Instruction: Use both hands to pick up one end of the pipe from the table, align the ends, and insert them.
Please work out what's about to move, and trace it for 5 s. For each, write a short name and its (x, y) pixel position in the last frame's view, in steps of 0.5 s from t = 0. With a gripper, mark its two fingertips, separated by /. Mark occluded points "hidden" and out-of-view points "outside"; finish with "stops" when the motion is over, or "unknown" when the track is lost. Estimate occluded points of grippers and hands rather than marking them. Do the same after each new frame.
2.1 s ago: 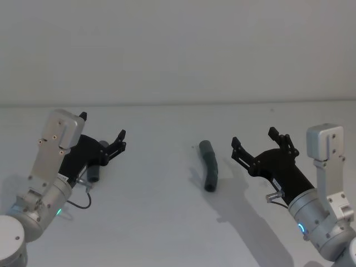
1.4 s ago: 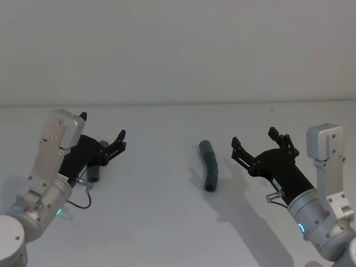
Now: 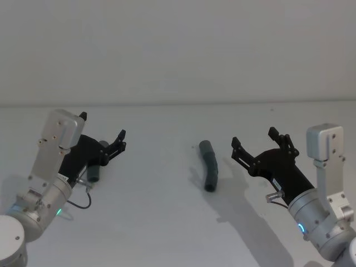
robot's left gripper: (86, 114)/(123, 132) (86, 111)/(122, 128) (85, 104)/(118, 120) (94, 106)/(127, 123) (93, 112)/(126, 130) (88, 120)/(122, 135) (81, 135)/(116, 146) (76, 142)/(111, 151) (76, 149)/(111, 158) (77, 154)/(111, 163) (80, 157)/(112, 165)

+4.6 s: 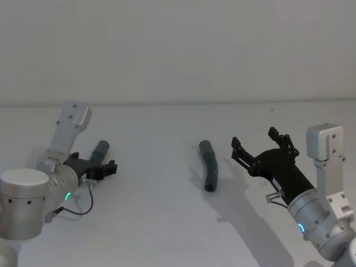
robot's left gripper: (78, 154)/(111, 163) (80, 157)/(113, 166) (82, 158)/(113, 166) (84, 159)/(111, 166) (85, 160)/(109, 166) (86, 160)/(108, 166) (88, 161)/(106, 165) (89, 161)/(104, 165) stops

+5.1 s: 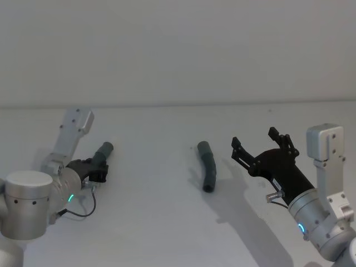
gray corrugated pipe with white connector: (98, 159) (108, 147) (118, 132) (128, 115) (135, 119) (136, 124) (137, 129) (138, 134) (140, 139) (140, 140) (142, 141)
robot's left gripper: (91, 162)/(101, 165) (98, 158)/(108, 161) (113, 132)/(123, 135) (125, 113)/(134, 117) (133, 117)/(141, 123) (131, 124)/(138, 132) (132, 128)/(138, 137) (135, 132)/(141, 141) (137, 137)/(142, 146) (137, 138)/(143, 148) (138, 139)/(144, 149)

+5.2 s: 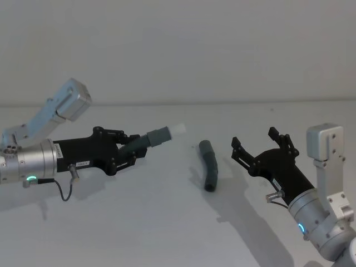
robot's right gripper: (234, 140)/(270, 129) (234, 140)/(270, 129) (234, 140)/(270, 129) (234, 140)/(270, 129) (234, 141)/(270, 131) (226, 145)/(261, 136) (207, 151)/(241, 140) (197, 153)/(230, 140) (194, 154)/(225, 141) (197, 157)/(228, 145) (199, 158)/(229, 147)

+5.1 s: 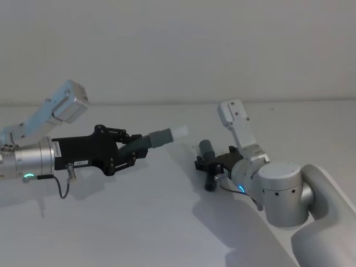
robot's right gripper: (199, 159)/(229, 148) (198, 161)/(228, 152) (196, 163)/(226, 155) (198, 163)/(219, 157) (205, 161)/(214, 159) stops

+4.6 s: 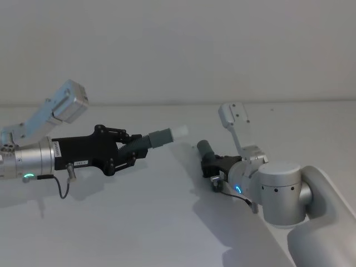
gray corrugated pipe: (212, 165) (214, 165) (215, 164) (229, 159) (249, 153) (265, 148) (266, 145) (266, 142) (263, 138) (257, 137) (254, 137)
robot's right gripper: (205, 161)/(214, 159) (205, 161)/(214, 159) (206, 160)/(214, 158) (220, 152)/(228, 148) (244, 149)/(251, 143) (253, 145)/(259, 137) (255, 142)/(259, 133) (257, 141)/(260, 131) (252, 140)/(254, 129) (247, 140)/(248, 129) (242, 140)/(242, 129)

